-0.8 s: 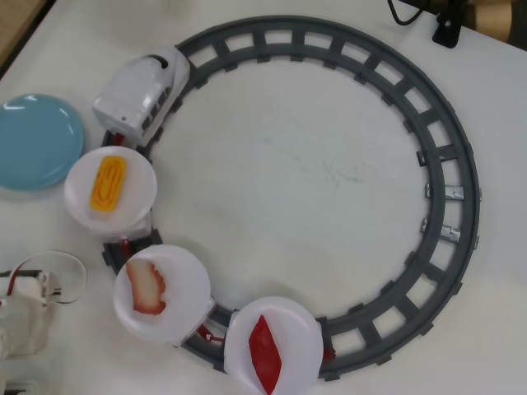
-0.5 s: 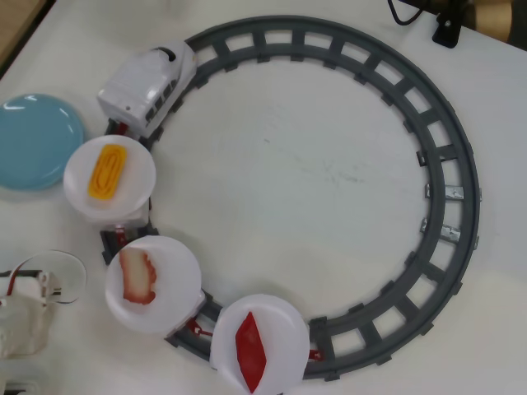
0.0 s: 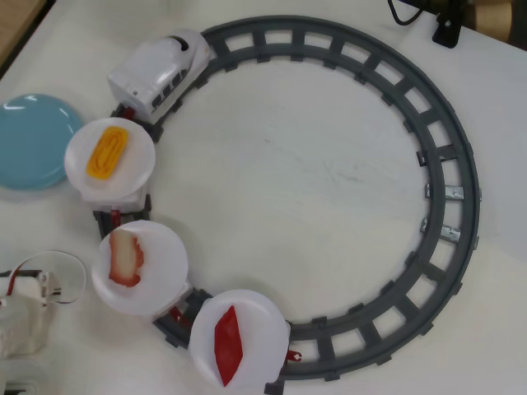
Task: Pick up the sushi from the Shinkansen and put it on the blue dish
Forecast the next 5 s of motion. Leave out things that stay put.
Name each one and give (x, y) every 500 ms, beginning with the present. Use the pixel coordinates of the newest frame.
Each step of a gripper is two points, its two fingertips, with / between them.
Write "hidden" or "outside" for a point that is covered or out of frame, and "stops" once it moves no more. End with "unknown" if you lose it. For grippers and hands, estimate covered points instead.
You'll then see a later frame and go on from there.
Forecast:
red tuna sushi: (228, 346) (207, 337) (189, 325) (171, 312) (155, 299) (140, 283) (128, 266) (119, 251) (107, 227) (73, 166) (53, 153)
yellow egg sushi: (107, 152) (110, 135) (116, 118) (122, 101) (129, 86) (139, 72) (150, 58) (162, 46) (176, 35) (191, 26) (207, 18)
red and white octopus sushi: (126, 258) (116, 239) (110, 220) (104, 201) (100, 182) (100, 163) (102, 143) (106, 125) (111, 107) (120, 90) (130, 75)
white toy Shinkansen locomotive: (161, 76) (172, 66) (187, 57) (201, 48) (216, 40) (231, 32) (248, 28) (264, 24) (282, 22) (299, 23) (315, 25)
train car with white plate: (110, 163) (113, 146) (119, 130) (126, 113) (134, 98) (144, 85) (155, 72) (166, 60) (179, 49) (194, 41) (209, 33)
train car with white plate: (141, 269) (130, 253) (124, 236) (117, 218) (113, 201) (110, 183) (111, 164) (113, 146) (117, 130) (125, 114) (134, 100)
train car with white plate: (240, 340) (220, 332) (202, 322) (185, 312) (169, 300) (155, 286) (142, 270) (132, 253) (123, 236) (117, 218) (114, 200)
white robot gripper: (33, 349)/(20, 347) (33, 349)/(20, 347) (25, 337)/(13, 333) (18, 324)/(6, 318) (19, 304)/(5, 293) (47, 279)/(27, 257) (101, 273)/(79, 244) (127, 262)/(109, 235) (112, 237)/(100, 216) (78, 176)/(67, 156) (58, 163)/(47, 144)

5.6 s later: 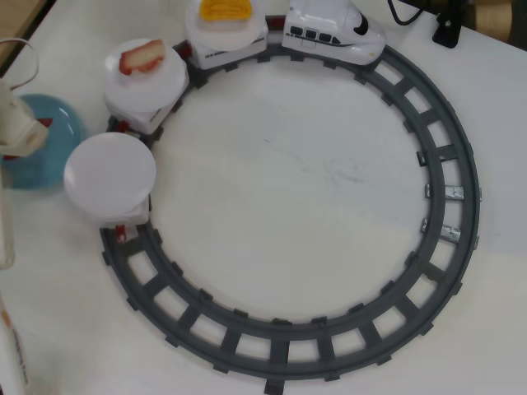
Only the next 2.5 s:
yellow egg sushi: (226, 8) (242, 4) (259, 2) (277, 3) (295, 3) (313, 3)
red and white octopus sushi: (142, 57) (154, 45) (168, 34) (184, 25) (199, 17) (215, 8)
white toy Shinkansen locomotive: (333, 28) (348, 33) (362, 39) (376, 48) (389, 57) (403, 65)
train car with white plate: (226, 25) (242, 21) (259, 17) (275, 17) (292, 17) (309, 16)
train car with white plate: (146, 83) (156, 71) (168, 60) (182, 50) (197, 41) (211, 31)
train car with white plate: (110, 178) (110, 161) (114, 145) (120, 129) (127, 114) (133, 98)
white robot gripper: (33, 146)/(22, 129) (30, 144)/(12, 121) (2, 151)/(0, 132) (8, 215)/(3, 200) (15, 279)/(7, 269) (21, 343)/(10, 337)

